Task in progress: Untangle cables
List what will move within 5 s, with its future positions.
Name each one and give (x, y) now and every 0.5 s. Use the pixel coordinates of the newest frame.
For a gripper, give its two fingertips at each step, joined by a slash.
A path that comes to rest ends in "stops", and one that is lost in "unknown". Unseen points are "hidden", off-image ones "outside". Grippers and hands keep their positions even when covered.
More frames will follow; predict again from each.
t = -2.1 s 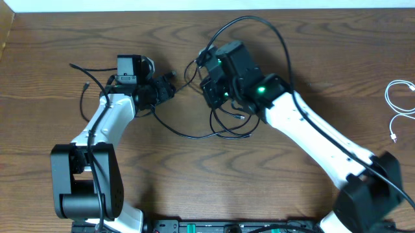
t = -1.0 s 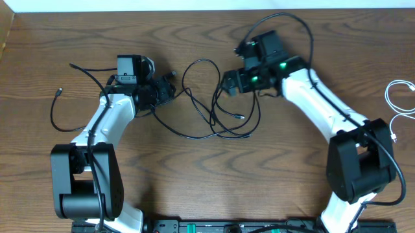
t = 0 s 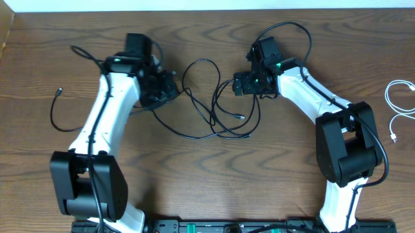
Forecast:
short black cable: (213, 113) (213, 113) (213, 113) (213, 113) (213, 113) (212, 113) (211, 114) (214, 106) (219, 92) (238, 71) (295, 67)
robot's left gripper: (167, 101)/(180, 93) (173, 110)/(188, 105) (150, 132)/(169, 130) (170, 92)/(189, 86) (167, 118)/(184, 114) (153, 128)/(170, 126) (150, 129)/(174, 127) (148, 92)/(176, 85) (139, 91)/(170, 83) stops
robot's right gripper: (235, 87)/(257, 87) (240, 88)/(252, 88) (239, 89)/(250, 88) (237, 89)/(251, 88) (237, 89)/(250, 88) (240, 89)/(247, 89) (248, 91)/(248, 91) (248, 89)/(248, 89) (250, 46)/(250, 46) outside outside

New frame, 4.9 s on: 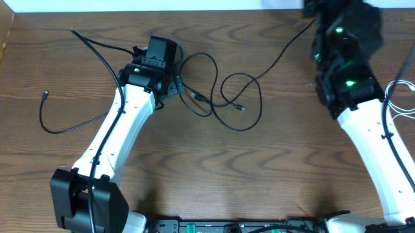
long black cable: (180, 98) (188, 95) (188, 95) (188, 95) (188, 95) (188, 95) (188, 95) (188, 95) (185, 95) (179, 96) (179, 96)
short black cable: (280, 54) (353, 116) (360, 105) (368, 97) (376, 90) (384, 83) (381, 82) stops
robot's left gripper: (139, 91)/(170, 83) (139, 91)/(170, 83) (138, 91)/(170, 84) (138, 91)/(170, 84) (138, 91)/(170, 84) (138, 91)/(170, 84) (138, 91)/(170, 84) (138, 91)/(170, 84) (145, 87)/(171, 79) (124, 94)/(147, 81) (45, 129)/(53, 105)
robot's right gripper: outside outside (362, 43)/(364, 43) (303, 103)/(318, 105) (333, 96)/(333, 96) (367, 70)/(368, 71) (317, 61)/(343, 69) (250, 76)/(274, 74) (221, 92)/(232, 90) (225, 94)/(225, 94) (225, 94)/(225, 94)

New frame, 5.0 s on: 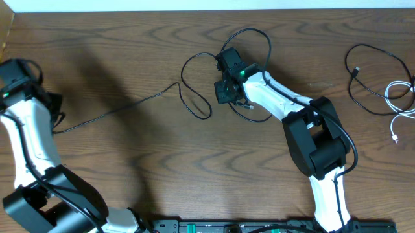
long black cable: (179, 96) (179, 96) (179, 96) (190, 96) (202, 96) (214, 94) (211, 92) (214, 92) (210, 93) (206, 94) (204, 94)
robot's left gripper: (45, 129)/(53, 105) (51, 141)/(55, 124) (70, 136)/(71, 130) (106, 129)/(107, 125) (152, 123)/(155, 120) (190, 117)/(197, 114) (156, 88)/(176, 86) (148, 89)/(171, 86) (145, 89)/(174, 85) stops
robot's right gripper: (225, 94)/(225, 94) (225, 94)/(225, 94) (225, 94)/(225, 94) (225, 94)/(225, 94) (210, 103)/(210, 103) (229, 93)/(231, 93) (233, 88)/(256, 90) (273, 81)/(302, 73) (267, 71)/(295, 61) (232, 83)/(233, 83) (218, 95)/(231, 90)

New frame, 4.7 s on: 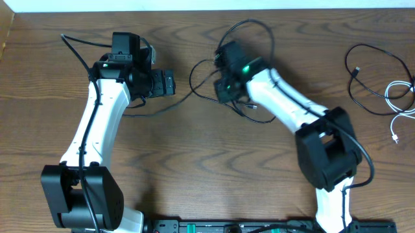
long black cable: (204, 95) (203, 94) (202, 93) (231, 73) (266, 49) (318, 42) (337, 66) (356, 91) (360, 101) stops
robot's right gripper: (225, 92)/(225, 92) (222, 93)/(236, 88) (228, 93)/(234, 91) (233, 91)/(233, 91) (290, 7)/(290, 7) (373, 11)/(373, 11) (338, 45)/(338, 45) outside (401, 76)/outside (344, 62)/(372, 71) (339, 64)/(368, 68)

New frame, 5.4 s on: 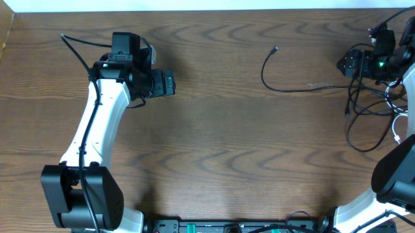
robot's left gripper: (145, 89)/(174, 85) (145, 89)/(174, 85) (145, 89)/(174, 85) (145, 89)/(174, 85) (145, 89)/(174, 85) (145, 89)/(174, 85) (145, 89)/(174, 85) (145, 89)/(174, 85) (145, 90)/(174, 86) (122, 106)/(158, 104) (114, 150)/(152, 152)
robot's right gripper: (339, 64)/(368, 68) (341, 59)/(374, 60) (339, 76)/(393, 58) (329, 119)/(385, 96) (319, 132)/(369, 118) (311, 125)/(351, 120) (303, 132)/(339, 127) stops

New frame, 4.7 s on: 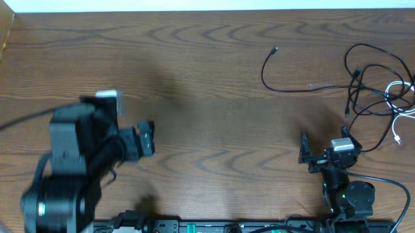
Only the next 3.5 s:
robot's left gripper: (114, 127)/(152, 126) (117, 151)/(154, 154) (124, 135)/(158, 136) (123, 132)/(156, 131) stops

